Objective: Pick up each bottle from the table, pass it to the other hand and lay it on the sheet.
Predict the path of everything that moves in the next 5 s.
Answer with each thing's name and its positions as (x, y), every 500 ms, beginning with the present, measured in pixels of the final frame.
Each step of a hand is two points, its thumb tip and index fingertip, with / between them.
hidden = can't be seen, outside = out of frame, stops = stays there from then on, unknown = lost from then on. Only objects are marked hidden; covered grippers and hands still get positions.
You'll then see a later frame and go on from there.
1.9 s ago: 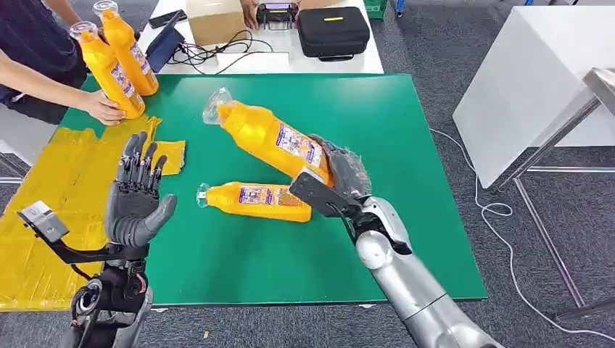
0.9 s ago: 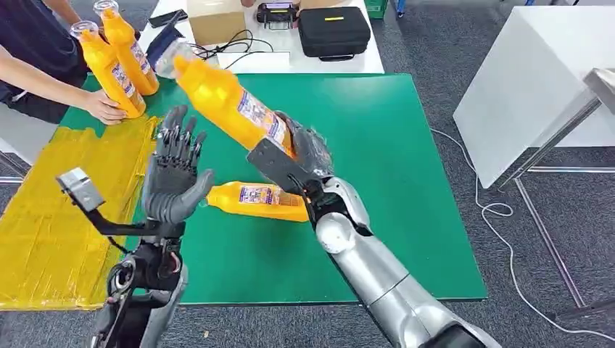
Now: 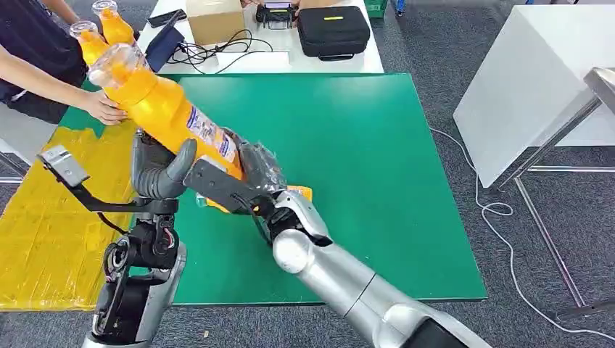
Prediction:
orange juice bottle: (171, 117) (135, 153) (111, 186) (94, 209) (86, 242) (93, 230) (96, 201) (117, 180) (114, 193) (112, 201) (93, 225)
left robot hand: (192, 141)/(183, 109) (145, 158)/(150, 119) (98, 186)/(104, 149) (79, 208)/(87, 173) (61, 241)/(64, 204) (72, 227)/(70, 193) (94, 198)/(76, 166) (142, 184)/(119, 137) (135, 200)/(113, 153) (135, 207)/(115, 162) (133, 226)/(120, 184)
right robot hand: (211, 169)/(222, 129) (183, 194)/(189, 151) (163, 221)/(166, 177) (159, 233)/(156, 184) (172, 238)/(153, 180) (218, 191)/(216, 141) (267, 162)/(272, 116) (335, 193)/(339, 135) (368, 234)/(371, 167) (377, 249)/(380, 178) (373, 256)/(375, 180)

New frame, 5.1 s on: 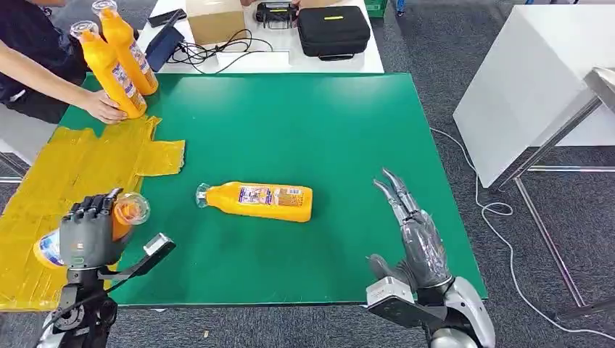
orange juice bottle: (88, 231) (99, 226) (111, 220) (120, 210) (126, 191) (117, 160) (96, 120) (76, 80) (70, 61) (73, 56) (82, 47)
left robot hand: (133, 231)/(121, 189) (153, 233)/(135, 190) (173, 236)/(150, 191) (143, 237)/(127, 191) (41, 234)/(48, 191) (22, 217)/(40, 179) (57, 188)/(79, 160) (93, 160)/(118, 140) (114, 147)/(139, 129) (125, 144)/(147, 123) (122, 142)/(144, 121)
right robot hand: (372, 258)/(374, 180) (369, 259)/(370, 182) (366, 261)/(366, 185) (362, 253)/(363, 182) (356, 231)/(362, 170) (338, 213)/(347, 159) (313, 197)/(324, 148) (287, 182)/(300, 138) (273, 179)/(287, 137) (266, 185)/(280, 141) (270, 188)/(284, 145)
person's hand: (118, 104)/(128, 114) (111, 117)/(116, 128) (104, 130)/(105, 142) (103, 143)/(100, 157) (110, 156)/(105, 175) (105, 147)/(103, 165) (91, 122)/(95, 138) (78, 97)/(88, 110) (76, 84)/(87, 95) (83, 78)/(92, 89) (90, 71)/(95, 81)

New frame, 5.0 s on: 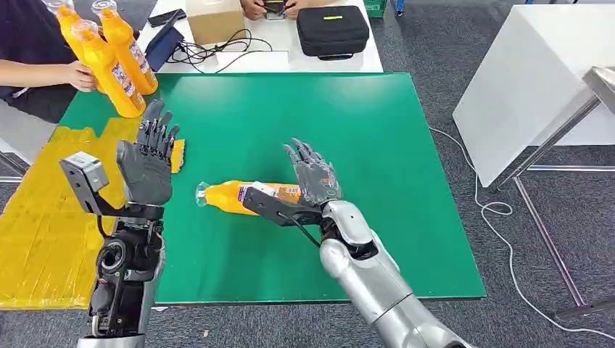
left robot hand: (122, 142)/(144, 121) (124, 142)/(147, 120) (132, 135)/(156, 114) (144, 126)/(169, 106) (155, 129)/(179, 106) (159, 129)/(183, 107) (158, 135)/(181, 112) (155, 139)/(176, 114) (147, 145)/(167, 119) (141, 148)/(160, 122) (133, 150)/(152, 122)
right robot hand: (269, 188)/(283, 145) (277, 188)/(293, 145) (288, 188)/(305, 146) (294, 189)/(311, 149) (298, 190)/(316, 150) (295, 188)/(312, 148) (288, 193)/(303, 154) (284, 195)/(299, 153) (281, 196)/(295, 154) (280, 199)/(295, 157) (294, 197)/(309, 155)
person's hand: (90, 70)/(96, 81) (80, 82)/(80, 91) (80, 85)/(77, 94) (77, 91)/(71, 101) (77, 90)/(71, 101) (80, 86)/(74, 97) stops

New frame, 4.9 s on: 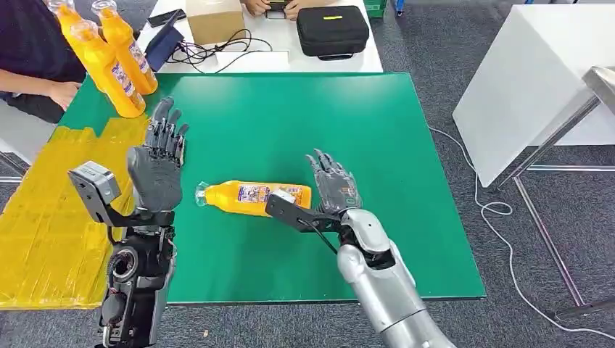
left robot hand: (133, 149)/(152, 121) (137, 153)/(157, 125) (144, 151)/(161, 124) (144, 149)/(162, 123) (139, 143)/(159, 118) (134, 135)/(154, 111) (111, 140)/(134, 114) (88, 152)/(111, 122) (82, 162)/(105, 132) stops
right robot hand: (291, 197)/(307, 155) (309, 199)/(326, 156) (324, 194)/(343, 156) (327, 194)/(347, 153) (297, 198)/(311, 158) (259, 203)/(265, 165) (276, 216)/(282, 180) (278, 218)/(283, 185) stops
person's hand: (81, 85)/(75, 97) (81, 85)/(75, 97) (80, 86)/(74, 98) (77, 90)/(72, 103) (77, 91)/(71, 103) (77, 90)/(71, 103) (78, 89)/(72, 102) (79, 87)/(73, 100) (75, 94)/(70, 105) (77, 94)/(71, 105) (69, 50)/(71, 58)

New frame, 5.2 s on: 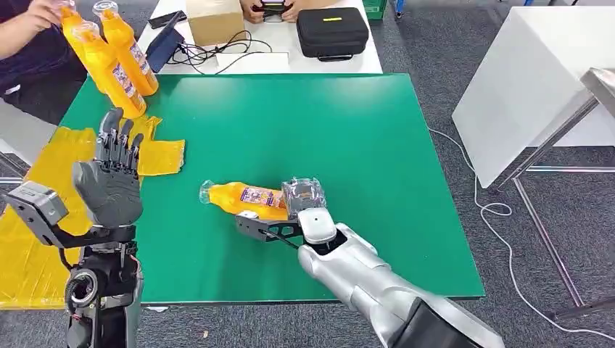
orange juice bottle: (84, 46) (120, 104) (157, 162) (120, 156) (56, 79) (66, 53) (91, 46) stops
orange juice bottle: (258, 202) (265, 206) (272, 211) (288, 218) stops
left robot hand: (77, 163)/(101, 134) (52, 170)/(79, 136) (26, 177)/(56, 138) (20, 178)/(50, 138) (12, 179)/(43, 141) (7, 183)/(39, 145) (3, 186)/(36, 148) (2, 189)/(34, 151) (10, 182)/(42, 146) (26, 169)/(57, 135) (31, 164)/(62, 130)
right robot hand: (281, 218)/(284, 185) (249, 215)/(256, 165) (218, 212)/(227, 146) (231, 216)/(241, 156) (242, 226)/(232, 165) (256, 240)/(243, 179) (276, 252)/(265, 193) (308, 249)/(304, 196) (321, 243)/(325, 194) (314, 238)/(319, 189) (309, 234)/(309, 195)
person's hand: (62, 13)/(67, 4) (90, 74)/(92, 75) (119, 134)/(117, 145) (76, 118)/(69, 136) outside outside (47, 34)/(45, 24) (75, 92)/(69, 105) stops

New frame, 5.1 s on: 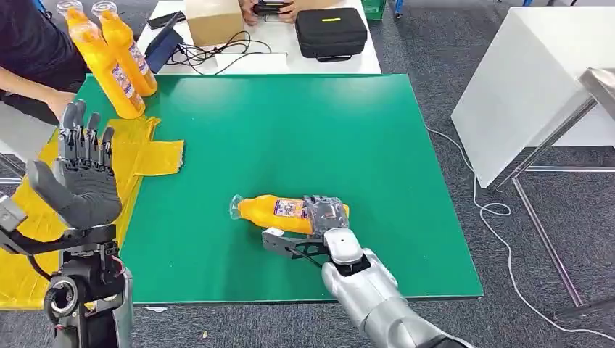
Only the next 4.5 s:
orange juice bottle: (291, 214) (291, 212) (273, 186) (244, 145) (205, 122) (162, 143) (128, 165) (103, 184) (92, 200) (95, 218)
left robot hand: (31, 163)/(62, 130) (29, 162)/(60, 130) (57, 173)/(77, 140) (125, 167)/(142, 136) (184, 160)/(184, 137) (171, 158)/(158, 123) (155, 167)/(143, 124) (145, 187)/(147, 148) (138, 200)/(147, 165) (138, 216)/(145, 183)
right robot hand: (307, 234)/(307, 197) (307, 232)/(307, 197) (294, 216)/(302, 184) (275, 187)/(279, 145) (238, 169)/(245, 127) (201, 189)/(207, 142) (177, 208)/(178, 154) (164, 222)/(155, 161) (159, 235)/(146, 172) (162, 253)/(146, 186)
person's hand: (76, 95)/(69, 107) (78, 96)/(70, 108) (77, 96)/(70, 108) (76, 95)/(70, 107) (76, 94)/(69, 106) (75, 95)/(69, 106) (75, 94)/(69, 105) (76, 91)/(70, 103) (87, 74)/(87, 84) (94, 69)/(100, 77)

